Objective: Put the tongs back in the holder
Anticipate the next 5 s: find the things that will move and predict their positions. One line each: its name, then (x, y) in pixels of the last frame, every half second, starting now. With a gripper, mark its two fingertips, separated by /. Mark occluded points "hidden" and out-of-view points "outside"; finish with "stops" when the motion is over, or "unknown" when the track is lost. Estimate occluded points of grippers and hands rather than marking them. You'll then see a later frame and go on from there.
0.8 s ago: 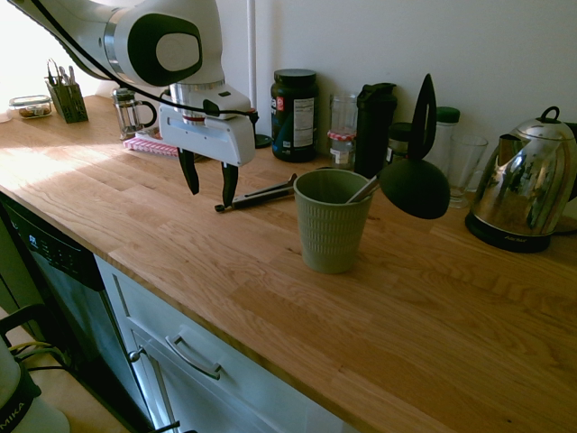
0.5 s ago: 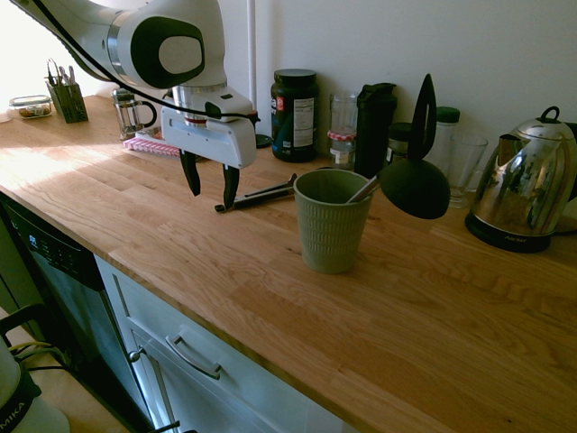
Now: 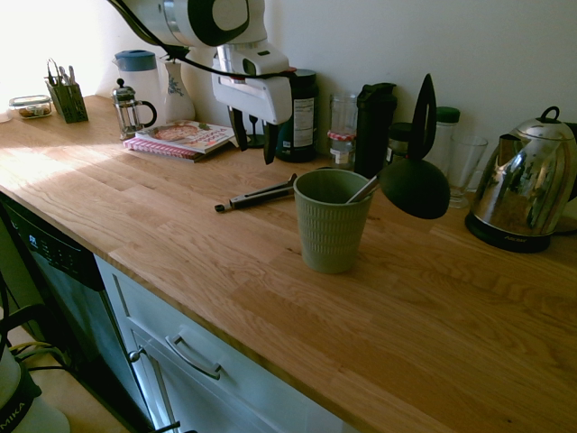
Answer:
black and steel tongs: (274, 190) (274, 190) (274, 190) (274, 190) (274, 189) (275, 185) (281, 139) (268, 89) (299, 28) (334, 69) (340, 136)
white robot gripper with black fingers: (243, 150)/(269, 163) (273, 159)/(296, 173) (280, 166)/(299, 178) (286, 174)/(301, 183) (290, 181)/(297, 185) (291, 179)/(296, 181) (283, 126)/(289, 129) (261, 73)/(268, 76) outside (334, 71)/(344, 77) (330, 120)/(341, 126)

